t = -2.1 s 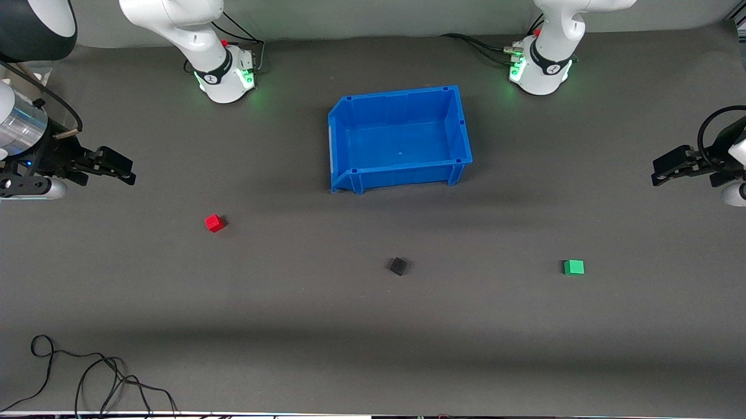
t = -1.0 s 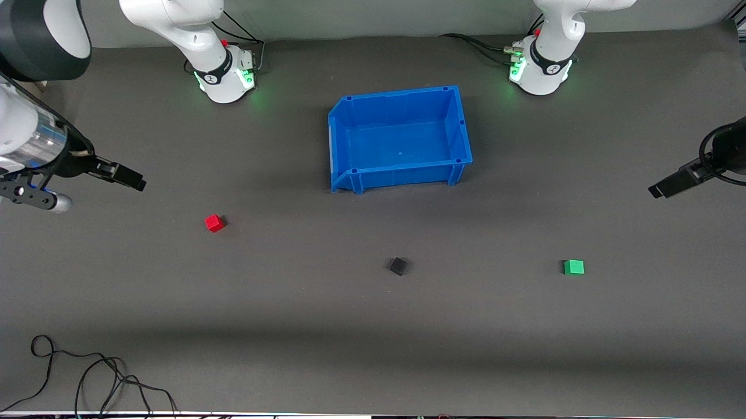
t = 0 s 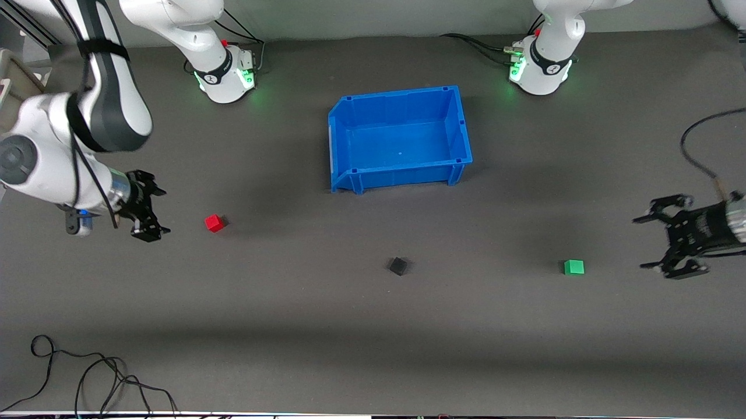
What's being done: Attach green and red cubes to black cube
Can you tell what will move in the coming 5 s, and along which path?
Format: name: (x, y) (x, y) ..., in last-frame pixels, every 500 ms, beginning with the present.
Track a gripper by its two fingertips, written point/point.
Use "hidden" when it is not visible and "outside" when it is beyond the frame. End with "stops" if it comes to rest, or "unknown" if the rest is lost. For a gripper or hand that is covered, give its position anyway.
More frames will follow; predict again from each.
green cube: (574, 268) (574, 268) (574, 268) (574, 268) (571, 268) (549, 277) (527, 286) (503, 294) (478, 298) stops
robot's left gripper: (644, 264)/(637, 222) (609, 275)/(603, 239) (594, 280)/(589, 247) (583, 280)/(580, 248) (577, 273)/(576, 252) (579, 274)/(577, 261) (547, 294)/(544, 281) (500, 303)/(497, 290) (482, 306)/(479, 293) stops
robot's right gripper: (163, 196)/(167, 230) (196, 217)/(193, 249) (201, 208)/(209, 236) (207, 205)/(221, 229) (212, 212)/(226, 233) (207, 215)/(220, 237) (180, 201)/(195, 223) (196, 213)/(208, 236) (194, 216)/(205, 240) (184, 214)/(192, 239) (199, 216)/(204, 241)

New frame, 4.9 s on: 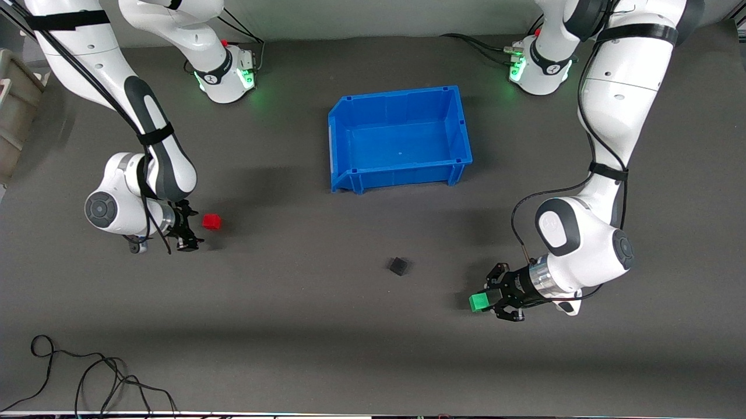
red cube: (211, 221) (212, 222) (211, 222) (213, 221) (214, 222) (214, 222) (214, 220) (213, 219) (236, 237) (296, 272) (352, 292)
green cube: (479, 301) (454, 294) (428, 284) (414, 275) (407, 268) (409, 274) (411, 276) (413, 284) (414, 288) stops
black cube: (397, 267) (397, 267) (397, 267) (397, 267) (394, 262) (395, 264) (396, 267) (397, 276) (396, 282) (394, 288) (393, 289)
robot's left gripper: (484, 310)/(480, 296) (458, 303)/(455, 289) (429, 292)/(428, 280) (416, 283)/(417, 271) (409, 276)/(410, 265) (412, 281)/(410, 269) (413, 283)/(411, 271) (418, 289)/(413, 277) (419, 295)/(412, 283) stops
robot's right gripper: (196, 215)/(201, 240) (209, 216)/(213, 241) (209, 215)/(213, 240) (212, 217)/(215, 228) (211, 222)/(213, 230) (204, 213)/(213, 230) (207, 210)/(216, 230) (206, 214)/(211, 226) (222, 229)/(225, 243) (291, 265)/(292, 279) (354, 283)/(354, 297)

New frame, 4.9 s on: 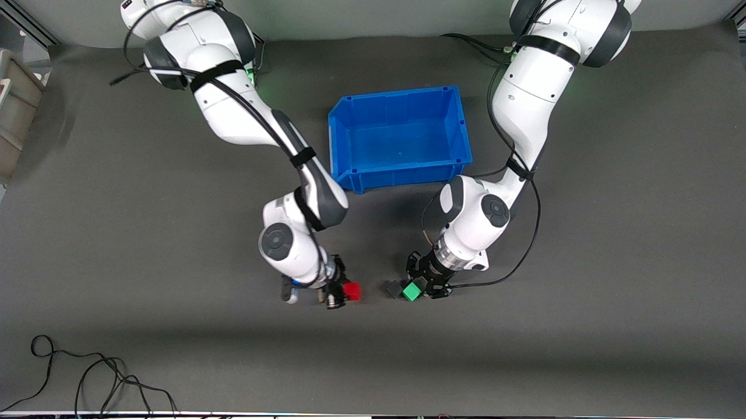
red cube: (351, 291) (359, 295) (367, 298) (372, 298) (377, 298) (382, 297) (384, 298) (387, 300) stops
robot's left gripper: (417, 295)/(408, 286) (421, 296)/(411, 287) (417, 295)/(408, 285) (419, 295)/(410, 286) (423, 297)/(414, 289) (427, 299)/(417, 290) (432, 302)/(414, 286) (445, 310)/(421, 287) (461, 317)/(446, 287) (500, 323)/(496, 289) (576, 316)/(590, 286)
robot's right gripper: (346, 284)/(346, 298) (367, 281)/(366, 295) (364, 289)/(364, 303) (368, 292)/(367, 306) (376, 284)/(375, 298) (379, 289)/(378, 303) (380, 291)/(379, 304) (383, 294)/(382, 307) (383, 285)/(381, 311) (337, 265)/(341, 300) (245, 253)/(260, 283)

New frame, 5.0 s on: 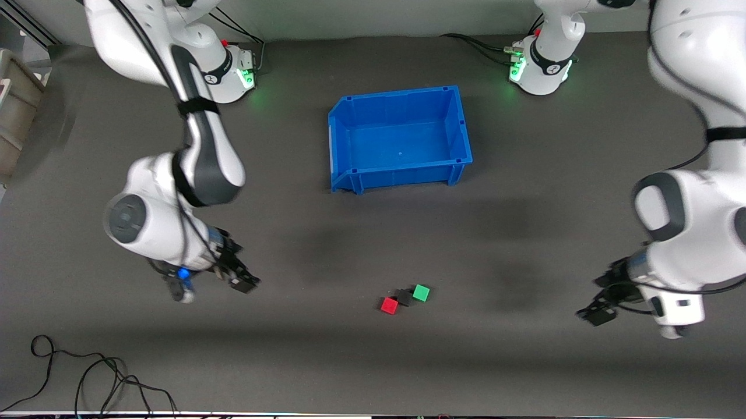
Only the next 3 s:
robot's left gripper: (582, 314)/(599, 285) (620, 273)/(658, 260) (647, 212)/(698, 210) (646, 182)/(698, 182) (648, 176)/(700, 177) (652, 172)/(704, 173) (651, 170)/(704, 172)
robot's right gripper: (238, 250)/(254, 280) (176, 218)/(204, 241) (117, 187)/(152, 200) (116, 179)/(155, 189) (117, 176)/(157, 184) (120, 171)/(162, 178) (98, 166)/(141, 169)

